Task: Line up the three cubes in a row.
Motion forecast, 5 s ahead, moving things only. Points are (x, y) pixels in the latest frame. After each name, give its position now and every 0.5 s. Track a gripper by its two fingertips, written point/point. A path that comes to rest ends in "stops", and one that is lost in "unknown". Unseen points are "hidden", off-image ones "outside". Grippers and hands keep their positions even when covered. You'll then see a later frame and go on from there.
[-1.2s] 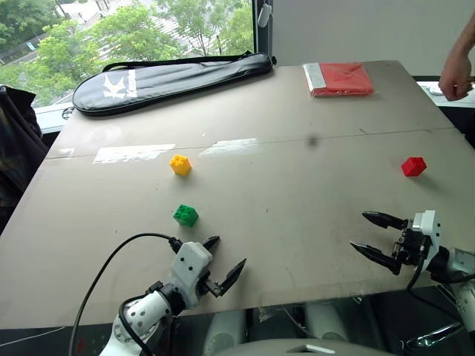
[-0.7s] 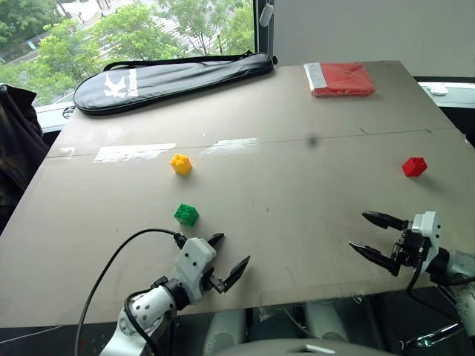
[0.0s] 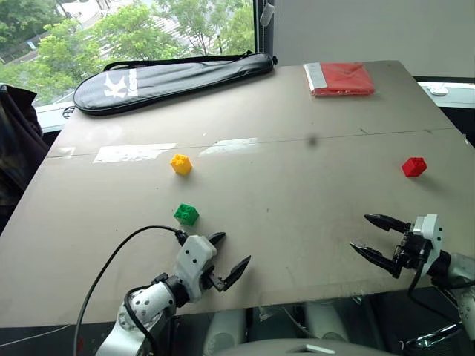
red cube: (413, 166) (412, 166) (410, 165) (393, 170) (355, 182) (323, 192) (321, 191) (322, 191) (323, 192) (326, 193) (329, 193)
green cube: (186, 215) (183, 215) (182, 216) (182, 216) hidden hidden (179, 216) hidden (190, 214) (226, 209) (261, 204)
left gripper: (226, 233)/(251, 255) (246, 215)/(268, 245) (261, 200)/(280, 235) (262, 199)/(281, 235) (257, 197)/(273, 232) (252, 196)/(267, 230) (241, 194)/(261, 223) (203, 193)/(234, 210) (177, 206)/(207, 216) (220, 203)/(239, 215) (261, 199)/(270, 213)
right gripper: (364, 215)/(350, 243) (412, 175)/(385, 184) (421, 165)/(397, 166) (402, 168)/(382, 169) (364, 181)/(344, 182) (334, 191)/(312, 192) (337, 183)/(309, 196) (332, 190)/(316, 220) (326, 214)/(321, 255) (331, 215)/(324, 256) (338, 216)/(328, 255)

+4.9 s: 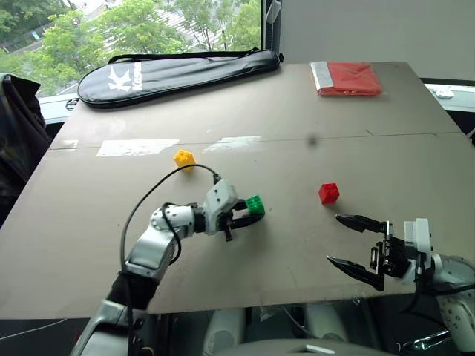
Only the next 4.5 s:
red cube: (329, 194) (328, 193) (327, 193) (327, 193) (328, 193) (329, 193) (329, 193) (326, 192) (321, 192) (316, 191)
green cube: (255, 206) (285, 198) (292, 196) (292, 196) (293, 197) (293, 197) (293, 197) (291, 197) (286, 197) (282, 197)
yellow cube: (185, 160) (183, 161) (183, 161) (183, 161) (184, 160) (185, 160) (216, 171) (239, 184) (241, 191) (243, 198)
left gripper: (255, 201)/(265, 214) (286, 193)/(292, 208) (272, 186)/(283, 202) (236, 178)/(256, 195) (179, 168)/(209, 178) (175, 160)/(200, 165) (213, 168)/(231, 173) (238, 180)/(251, 191) (240, 184)/(249, 203) (241, 188)/(248, 215)
right gripper: (335, 216)/(327, 257) (349, 216)/(334, 251) (348, 208)/(331, 243) (342, 197)/(326, 233) (332, 186)/(316, 224) (331, 187)/(315, 224) (338, 195)/(322, 230) (344, 202)/(328, 235) (346, 206)/(330, 240) (349, 210)/(333, 244)

